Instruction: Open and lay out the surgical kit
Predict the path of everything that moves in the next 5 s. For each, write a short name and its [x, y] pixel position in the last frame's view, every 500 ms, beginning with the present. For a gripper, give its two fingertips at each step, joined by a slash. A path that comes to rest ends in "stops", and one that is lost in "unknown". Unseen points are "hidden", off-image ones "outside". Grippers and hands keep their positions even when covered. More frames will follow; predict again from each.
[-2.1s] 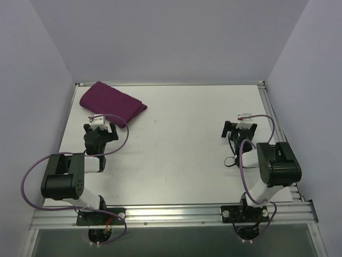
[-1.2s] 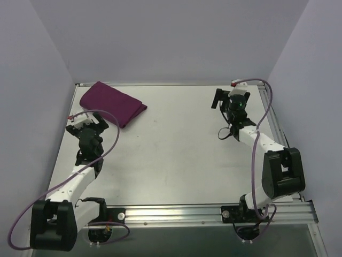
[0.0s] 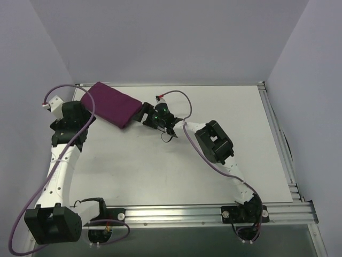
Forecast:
purple wrap cloth: [112, 104] [112, 104] [116, 108] [122, 113] [133, 118] [136, 119] [138, 119] [138, 119] [138, 120] [136, 123] [132, 133]
robot's left gripper: [72, 130]/[87, 116] [78, 126]/[94, 113] [85, 124]/[97, 114] [94, 124]/[105, 116] [103, 126]/[114, 118] [109, 134]/[120, 125] [113, 136]/[123, 125] [112, 134]/[122, 124] [111, 135]/[122, 124] [101, 134]/[111, 123] [99, 139]/[109, 128]
robot's right gripper: [132, 117]/[143, 121] [128, 114]/[134, 117] [130, 115]/[130, 115] [138, 120]/[138, 121] [156, 126]/[156, 126] [159, 120]/[171, 121] [164, 110]/[172, 111] [161, 114]/[168, 115] [163, 116]/[164, 116] [139, 130]/[140, 130] [137, 172]/[141, 169]

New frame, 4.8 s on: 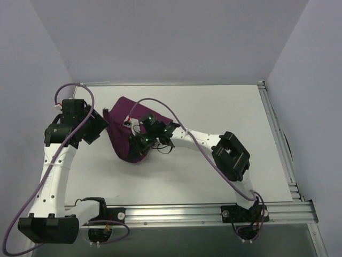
purple wrap cloth: [134, 128] [129, 138] [128, 142] [128, 142] [128, 142] [128, 142] [130, 137] [133, 132] stops
robot's left gripper: [99, 134]/[109, 123] [101, 140]/[110, 130] [112, 147]/[120, 139] [115, 154]/[117, 152] [117, 157]/[117, 157] [116, 157]/[116, 157] [115, 157]/[115, 157] [113, 157]/[113, 157] [111, 156]/[111, 156] [92, 144]/[100, 137] [80, 156]/[87, 150]
robot's right gripper: [129, 159]/[129, 159] [143, 151]/[150, 148] [161, 128]/[167, 129] [160, 132]/[166, 133] [158, 138]/[163, 139] [155, 137]/[155, 137] [164, 95]/[164, 95] [171, 92]/[173, 95] [170, 86]/[178, 90] [172, 91]/[181, 95] [161, 115]/[171, 117]

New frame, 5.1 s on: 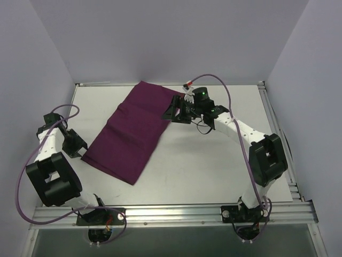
robot's left gripper: [81, 156]/[88, 149] [85, 156]/[90, 151] [86, 157]/[90, 152] [84, 159]/[88, 154] [86, 156]/[87, 154] [84, 145]/[84, 145] [110, 130]/[110, 130] [113, 130]/[113, 130] [118, 131]/[118, 131] stops
robot's right gripper: [162, 118]/[171, 120] [167, 117]/[175, 120] [169, 114]/[178, 117] [169, 114]/[178, 117] [168, 115]/[177, 117] [168, 119]/[177, 121] [154, 116]/[164, 119] [126, 145]/[135, 140] [118, 141]/[126, 136] [119, 141]/[125, 137] [115, 142]/[121, 137]

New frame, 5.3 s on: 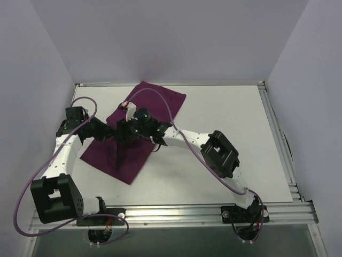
purple wrap cloth: [134, 131] [134, 131] [134, 131] [134, 131] [136, 132] [141, 139] [144, 143] stops
robot's left gripper: [119, 130]/[119, 130] [114, 134]/[117, 125] [102, 147]/[102, 147] [99, 158]/[99, 158] [96, 159]/[96, 159] [95, 161]/[95, 161] [95, 161]/[95, 161] [96, 159]/[96, 159] [97, 153]/[98, 152] [101, 152]/[102, 151] [102, 152]/[102, 152]
robot's right gripper: [113, 139]/[119, 135] [118, 138]/[118, 138] [122, 137]/[122, 137] [124, 133]/[124, 133] [148, 132]/[149, 132] [179, 178]/[179, 178] [175, 138]/[192, 140] [169, 114]/[178, 113] [161, 117]/[168, 117] [159, 121]/[163, 121] [159, 120]/[160, 120]

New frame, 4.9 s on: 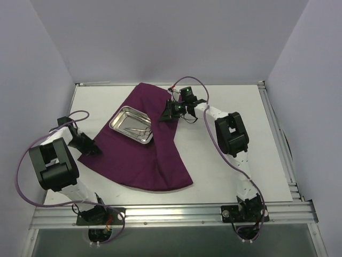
purple wrap cloth: [143, 143] [148, 146] [155, 151] [156, 156] [156, 156] [156, 156] [155, 154] [153, 152] stops
steel tray of surgical instruments: [133, 125] [137, 127] [143, 129] [148, 132] [148, 132] [148, 132] [146, 130] [144, 128] stops
robot's left gripper: [102, 152]/[102, 152] [102, 154]/[102, 154] [102, 154]/[102, 154] [101, 153]/[101, 153] [106, 148]/[106, 148] [111, 149]/[111, 149] [112, 147]/[112, 147] [107, 148]/[107, 148] [104, 138]/[105, 137] [113, 146]/[113, 146] [117, 148]/[117, 148]
robot's right gripper: [159, 121]/[159, 121] [176, 119]/[176, 119] [206, 148]/[211, 149] [200, 113]/[210, 114] [185, 118]/[188, 118] [179, 113]/[179, 113] [170, 105]/[170, 105] [163, 99]/[163, 99] [172, 94]/[172, 94] [171, 116]/[171, 116] [183, 128]/[183, 128]

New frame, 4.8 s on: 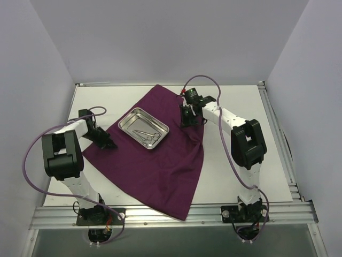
purple wrap cloth: [153, 152] [152, 150] [150, 145] [149, 141] [148, 142] [148, 142] [148, 142] [148, 142] [148, 142] [149, 141] [151, 140]
steel tray of surgical instruments: [143, 128] [143, 127] [140, 124] [137, 121] stops
robot's right gripper: [181, 127]/[181, 127] [181, 132]/[181, 132] [170, 117]/[170, 117] [175, 118]/[177, 118] [183, 110]/[189, 110] [170, 115]/[176, 114] [163, 101]/[169, 99] [164, 107]/[168, 105] [166, 103]/[166, 103] [190, 90]/[190, 90] [222, 98]/[222, 98]

